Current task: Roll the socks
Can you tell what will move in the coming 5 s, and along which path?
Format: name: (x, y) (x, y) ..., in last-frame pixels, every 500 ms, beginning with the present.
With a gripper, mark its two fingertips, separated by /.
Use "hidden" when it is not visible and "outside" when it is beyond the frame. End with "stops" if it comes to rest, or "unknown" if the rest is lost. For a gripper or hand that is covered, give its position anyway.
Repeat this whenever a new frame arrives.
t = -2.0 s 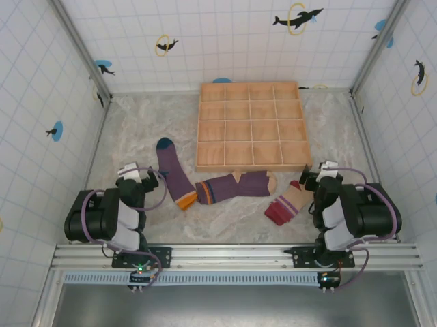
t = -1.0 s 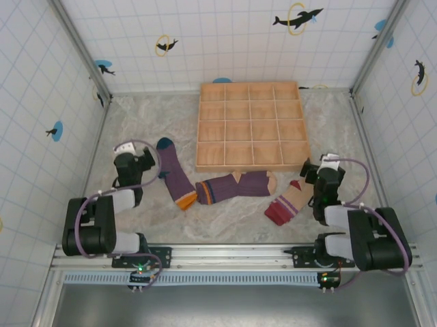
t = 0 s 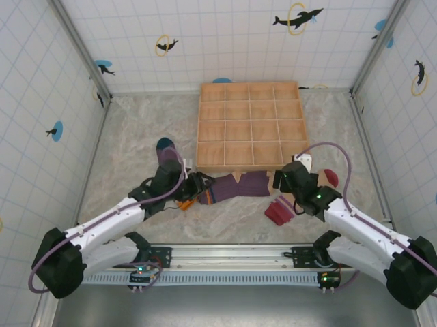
tan sock with red cuff and toe: (300, 195) (300, 195) (301, 195) (301, 195) (293, 198) (282, 202) stops
robot's left gripper: (206, 187)/(214, 180) (238, 208)/(245, 204) (256, 214)/(262, 211) (267, 215)/(270, 213) (261, 216)/(261, 216) (243, 220)/(243, 220) (246, 220)/(246, 220) (245, 219)/(245, 219) (245, 220)/(246, 220) (245, 220)/(246, 220) (242, 214)/(250, 210)
robot's right gripper: (278, 173)/(303, 175) (281, 171)/(306, 176) (283, 173)/(308, 178) (286, 175)/(312, 180) (277, 186)/(302, 186) (258, 210)/(279, 200) (250, 227)/(264, 215) (251, 230)/(261, 221) (246, 232)/(255, 223) (250, 227)/(251, 227) (255, 225)/(255, 225)

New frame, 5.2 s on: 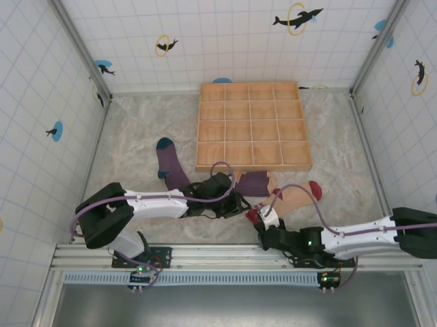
tan sock with red cuff and toe: (283, 202) (288, 199) (292, 197) (295, 195) (297, 195) (299, 194) (295, 196) (286, 200) (282, 202) stops
robot's left gripper: (242, 210)/(250, 207) (241, 208)/(248, 206) (245, 210)/(252, 208) (252, 207)/(262, 205) (257, 206)/(265, 203) (264, 203)/(268, 202) (263, 204)/(264, 204) (250, 208)/(251, 207) (247, 209)/(248, 209) (248, 210)/(249, 209) (244, 211)/(245, 211)
robot's right gripper: (255, 225)/(255, 224) (258, 217)/(259, 217) (263, 209)/(264, 209) (267, 212)/(268, 212) (270, 210)/(270, 210) (270, 209)/(270, 209) (270, 207)/(280, 211) (257, 213)/(274, 206) (246, 222)/(260, 210) (249, 221)/(258, 212) (252, 216)/(253, 215)

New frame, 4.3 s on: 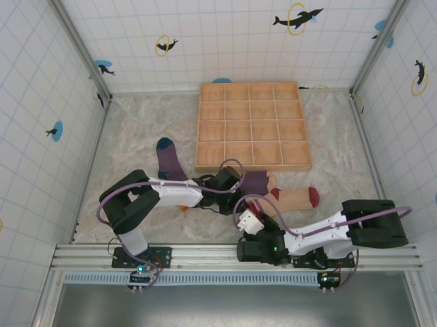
tan sock with red cuff and toe: (282, 202) (282, 202) (283, 202) (284, 202) (286, 202) (286, 202) (287, 202) (286, 202) (271, 203) (266, 203) (267, 203)
robot's left gripper: (248, 210)/(248, 209) (246, 211)/(247, 210) (239, 210)/(251, 205) (236, 202)/(250, 196) (242, 206)/(252, 202) (242, 209)/(252, 206) (253, 207)/(259, 205) (256, 205)/(257, 205) (237, 206)/(238, 206) (234, 210)/(235, 209) (235, 212)/(236, 211)
robot's right gripper: (249, 223)/(260, 212) (251, 217)/(254, 214) (255, 219)/(256, 218) (256, 218)/(257, 217) (259, 210)/(260, 210) (262, 215)/(263, 215) (263, 215)/(264, 215) (260, 212)/(268, 214) (252, 217)/(265, 212) (241, 226)/(252, 214) (236, 225)/(246, 213)

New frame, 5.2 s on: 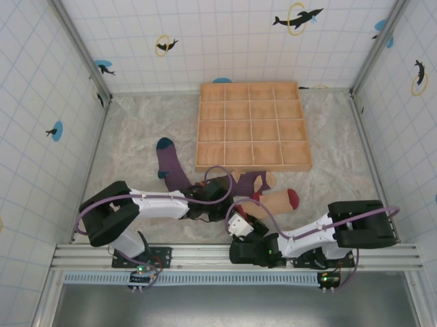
tan sock with red cuff and toe: (267, 203) (270, 202) (274, 202) (276, 202) (278, 202) (275, 202) (272, 202) (268, 203) stops
robot's left gripper: (235, 212)/(237, 212) (236, 212)/(238, 212) (230, 210)/(246, 204) (239, 207)/(250, 203) (240, 209)/(250, 206) (250, 207)/(257, 205) (256, 205)/(256, 205) (241, 208)/(242, 208) (238, 209)/(239, 208) (238, 209)/(239, 209) (231, 211)/(244, 207)
robot's right gripper: (237, 224)/(247, 214) (245, 221)/(246, 220) (251, 220)/(253, 219) (255, 214)/(257, 214) (260, 214)/(261, 215) (261, 215)/(262, 215) (258, 212)/(265, 215) (249, 219)/(263, 214) (241, 220)/(254, 211) (235, 222)/(244, 214) (244, 219)/(245, 219)

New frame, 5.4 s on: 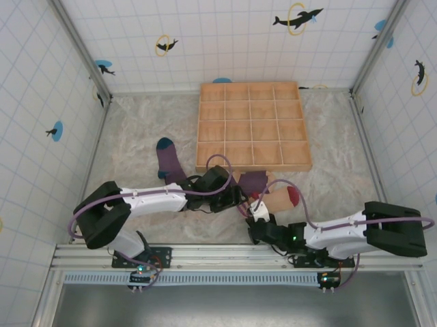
robot's left gripper: (231, 205)/(247, 199) (233, 204)/(247, 199) (242, 209)/(256, 205) (247, 208)/(248, 208) (241, 206)/(242, 206) (239, 207)/(240, 206) (239, 207)/(240, 207) (226, 208)/(242, 202) (228, 204)/(241, 199) (238, 208)/(249, 205) (247, 204)/(254, 202)
robot's right gripper: (247, 220)/(248, 219) (252, 219)/(252, 218) (251, 220)/(252, 220) (248, 221)/(250, 220) (240, 229)/(249, 220) (240, 224)/(249, 212) (243, 218)/(245, 215) (246, 217)/(247, 215) (249, 215)/(250, 215) (254, 211)/(255, 211) (255, 212)/(256, 213)

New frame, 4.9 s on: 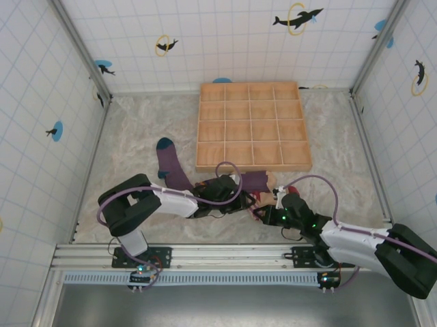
tan sock with red cuff and toe: (273, 202) (273, 202) (265, 203) (263, 204) (262, 204) (262, 204) (264, 202) (269, 200) (271, 200) stops
robot's left gripper: (245, 205)/(254, 202) (252, 202)/(253, 202) (239, 201)/(240, 201) (235, 203)/(236, 203) (235, 204)/(236, 204) (235, 204)/(237, 204) (229, 203)/(244, 196) (233, 200)/(244, 195) (242, 207)/(253, 204) (248, 204)/(259, 200) (252, 202)/(254, 202)
robot's right gripper: (255, 212)/(256, 213) (253, 211)/(260, 212) (244, 217)/(258, 209) (234, 219)/(248, 206) (233, 213)/(240, 207) (241, 213)/(241, 213) (247, 218)/(247, 217) (253, 213)/(253, 213) (256, 210)/(257, 210) (257, 209)/(258, 210) (254, 211)/(260, 211)

